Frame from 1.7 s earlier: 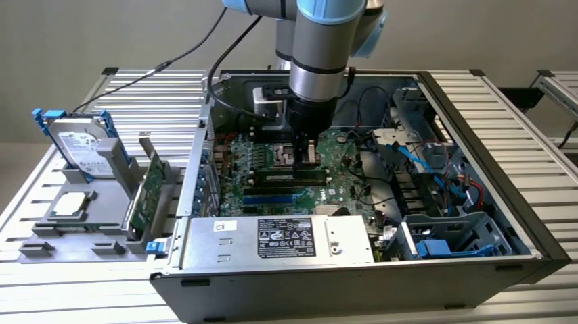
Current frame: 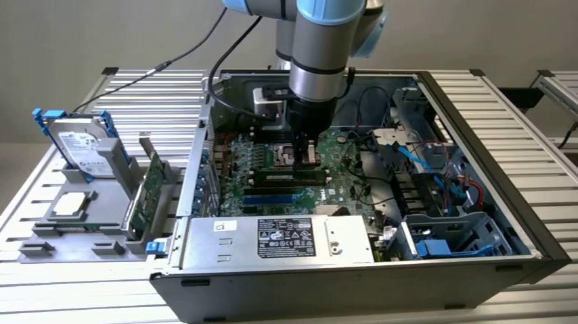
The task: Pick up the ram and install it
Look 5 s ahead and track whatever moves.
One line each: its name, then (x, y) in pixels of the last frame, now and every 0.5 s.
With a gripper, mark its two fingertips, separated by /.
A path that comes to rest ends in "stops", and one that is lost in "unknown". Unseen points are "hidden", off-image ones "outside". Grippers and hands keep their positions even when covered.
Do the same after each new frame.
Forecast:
gripper: (298, 174)/(298, 176) (298, 175)/(298, 176) (298, 175)/(298, 176) (298, 175)/(298, 176) (296, 171)/(298, 180) (294, 166)/(299, 184) (294, 161)/(300, 183) (293, 157)/(298, 179) (291, 154)/(296, 176) (292, 159)/(295, 174) (292, 163)/(294, 171)

